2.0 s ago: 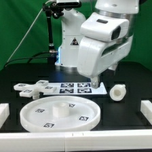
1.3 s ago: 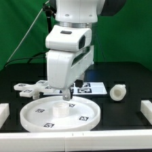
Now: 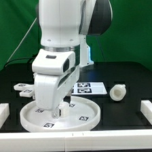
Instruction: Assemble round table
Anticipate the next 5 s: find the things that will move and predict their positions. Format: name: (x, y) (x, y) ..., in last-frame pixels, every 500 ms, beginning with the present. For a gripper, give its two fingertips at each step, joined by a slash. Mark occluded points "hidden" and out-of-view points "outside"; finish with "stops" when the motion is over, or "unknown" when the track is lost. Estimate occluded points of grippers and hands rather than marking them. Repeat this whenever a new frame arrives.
white round tabletop: (60, 115) (72, 115) (83, 116) (93, 116) (102, 117) (107, 117) stops
gripper: (57, 116)/(65, 104) (58, 114)/(63, 107) (70, 114)/(75, 106) (93, 116)/(97, 108) (106, 116)/(108, 108) (105, 119)/(108, 107) (102, 104)/(107, 93) (97, 85)/(107, 78) (92, 86)/(109, 80) (90, 86)/(114, 83) (99, 87)/(122, 87)

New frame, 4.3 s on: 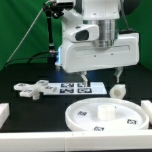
white cylindrical table leg: (118, 92) (118, 92) (118, 92) (118, 92) (118, 92) (118, 92) (118, 92) (118, 92) (117, 92) (116, 88) (115, 75)
gripper: (90, 86)/(113, 83) (92, 86)/(117, 85) (102, 87)/(125, 88) (104, 90)/(126, 91) (103, 89)/(125, 90) (104, 87)/(126, 88) (106, 89)/(128, 89) (107, 94)/(129, 95) (110, 94)/(125, 95) (110, 92)/(123, 93) (110, 75)/(124, 74)

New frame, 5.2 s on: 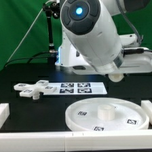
white cylindrical table leg: (116, 75) (118, 68) (119, 74) (121, 78) (120, 80) (119, 81) (107, 85) (107, 85) (108, 87) (109, 90) (108, 93)
gripper: (110, 75)/(124, 75) (110, 71)/(126, 69) (110, 75)/(127, 73) (114, 74)/(132, 71) (112, 73)/(130, 71) (110, 74)/(128, 71) (100, 77)/(116, 75) (96, 77)/(113, 76) (102, 77)/(118, 76) (101, 82)/(117, 81) (101, 84)/(117, 83)

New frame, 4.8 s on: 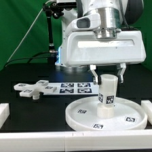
white round tabletop: (106, 115) (106, 116) (106, 116) (106, 116) (106, 116) (106, 116) (106, 116) (107, 117) (107, 118) stops
white cylindrical table leg: (108, 93) (108, 93) (108, 93) (108, 93) (108, 93) (107, 93) (106, 94) (106, 94) (105, 95) (105, 95) (104, 95)
gripper: (101, 84)/(116, 83) (99, 85)/(118, 83) (92, 82)/(118, 80) (94, 80)/(119, 78) (95, 85)/(121, 81) (96, 87)/(121, 81) (99, 87)/(115, 84) (98, 88)/(115, 85) (94, 88)/(111, 87) (95, 86)/(109, 87) (97, 86)/(103, 88)

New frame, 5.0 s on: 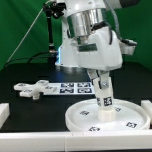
gripper: (97, 86)/(103, 88) (104, 85)/(102, 89) (108, 85)/(101, 90) (106, 85)/(101, 91) (101, 86)/(107, 90) (98, 87)/(116, 88) (96, 89)/(122, 86) (94, 91)/(122, 86) (98, 91)/(122, 85) (101, 93)/(118, 85) (107, 95)/(112, 86)

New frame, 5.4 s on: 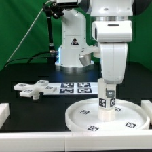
gripper: (111, 96)/(109, 87) (111, 96)/(106, 88) (109, 95)/(106, 89) (106, 95)/(109, 89) (101, 94)/(114, 90) (99, 93)/(115, 91) (97, 93)/(115, 93) (98, 92)/(114, 94) (101, 91)/(114, 94) (107, 91)/(111, 96) (106, 90)/(113, 97)

